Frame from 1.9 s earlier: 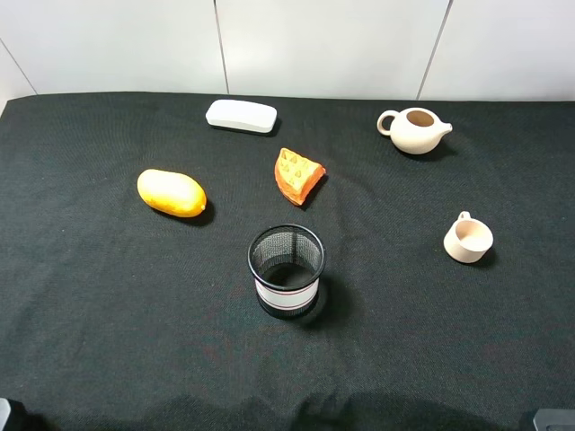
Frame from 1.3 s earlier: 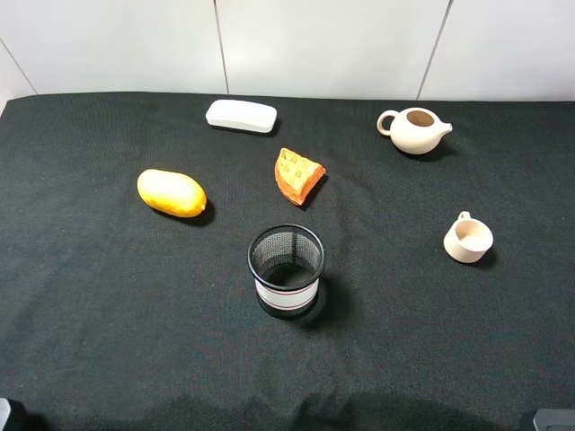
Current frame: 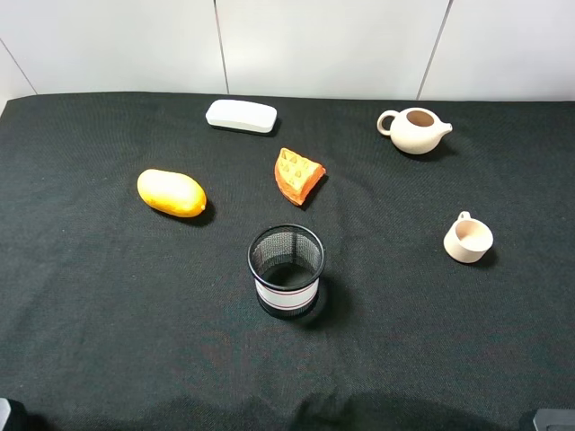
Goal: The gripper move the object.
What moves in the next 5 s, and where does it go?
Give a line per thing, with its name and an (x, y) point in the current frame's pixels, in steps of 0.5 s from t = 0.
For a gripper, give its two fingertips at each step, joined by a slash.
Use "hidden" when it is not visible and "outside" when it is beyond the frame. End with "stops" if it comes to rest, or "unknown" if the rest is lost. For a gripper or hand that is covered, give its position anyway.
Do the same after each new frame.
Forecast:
black robot gripper: outside outside (518, 225)/(547, 212) (456, 259)/(493, 236) (388, 278)/(435, 247) (333, 275)/(391, 239) (302, 259)/(369, 222) (289, 257)/(356, 221) (285, 265)/(349, 231) (281, 274)/(341, 241) (287, 274)/(330, 250)

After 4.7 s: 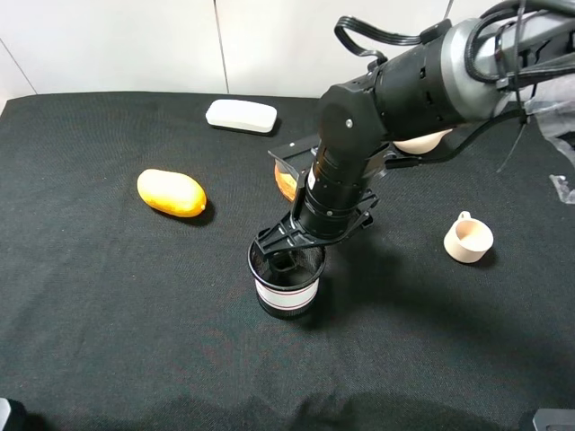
black mesh pen holder with white label: (287, 271) (288, 268) (290, 266) (292, 267) (295, 263) (303, 255) (311, 240) (313, 193) (327, 150) (362, 126) (410, 109)
black robot gripper: (279, 277)/(338, 244) (292, 272)/(324, 255) (305, 268)/(310, 265) (307, 270)/(312, 267) (311, 267)/(315, 264) (319, 260)/(324, 257) (327, 246)/(332, 244) (330, 199)/(336, 196) (346, 155)/(352, 152) (380, 130)/(386, 128) (427, 113)/(433, 111)

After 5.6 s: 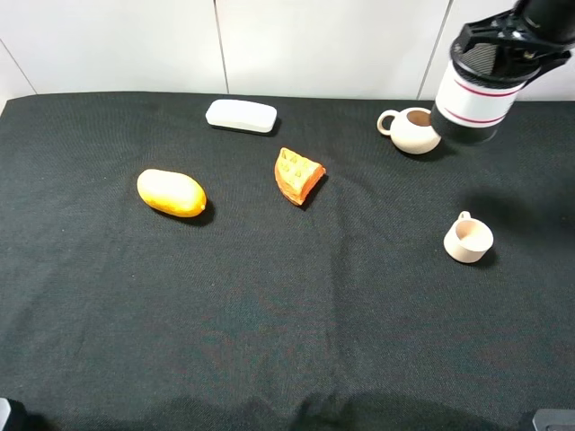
black mesh pen holder with white label: (481, 88) (526, 69) (526, 70) (511, 80) (509, 94) (507, 109) (504, 121) (502, 125) stops
black robot gripper: (496, 92)/(501, 91) (540, 72)/(546, 73) (539, 73)/(544, 74) (524, 81)/(529, 82) (522, 96)/(526, 97) (519, 111)/(524, 112) (516, 122)/(524, 125) (507, 120)/(535, 130) (500, 117)/(546, 133) (513, 104)/(562, 114) (529, 87)/(573, 97)

